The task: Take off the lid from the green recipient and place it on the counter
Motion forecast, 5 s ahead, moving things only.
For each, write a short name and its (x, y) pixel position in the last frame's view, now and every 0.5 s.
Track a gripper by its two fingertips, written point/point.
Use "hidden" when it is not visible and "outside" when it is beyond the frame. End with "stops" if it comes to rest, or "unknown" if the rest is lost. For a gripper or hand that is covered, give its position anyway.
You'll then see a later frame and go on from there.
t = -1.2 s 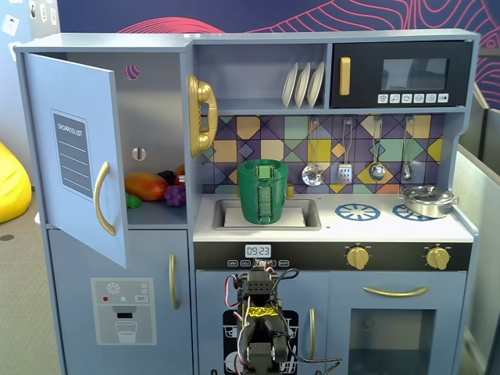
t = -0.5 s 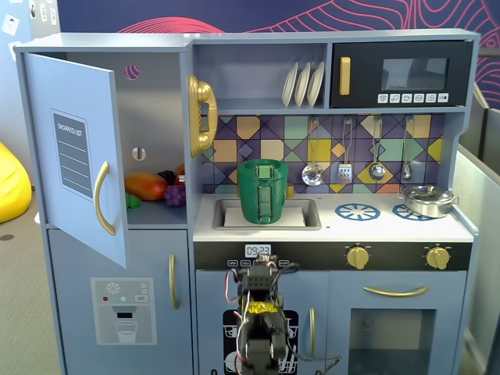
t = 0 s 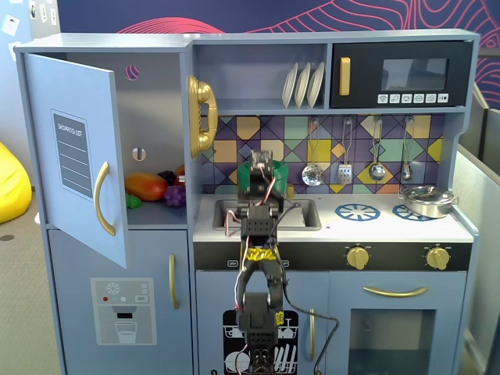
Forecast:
green lid: (262, 170) (262, 170) (262, 170) (262, 170) (263, 158) (295, 168) (335, 184) (353, 205) (352, 215) stops
robot gripper: (255, 186)/(267, 186) (253, 172)/(276, 172) (259, 169)/(280, 169) (258, 170)/(273, 170) (256, 158)/(270, 158) (284, 169)/(298, 169) (320, 185)/(334, 187) (336, 205)/(350, 207) (337, 214)/(352, 217) (317, 226)/(331, 228) (286, 246)/(297, 247)

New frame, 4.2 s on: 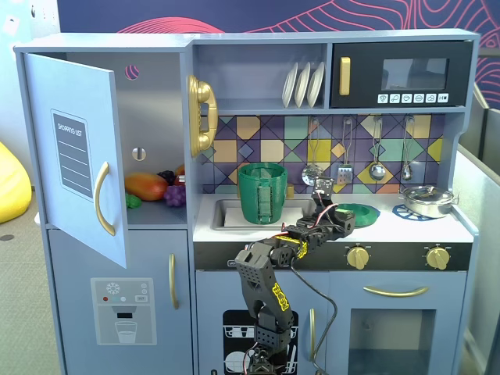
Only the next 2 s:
robot gripper: (336, 214)/(352, 217) (305, 234)/(317, 236) (274, 254)/(283, 254) (261, 267)/(268, 267) (260, 275)/(266, 275)

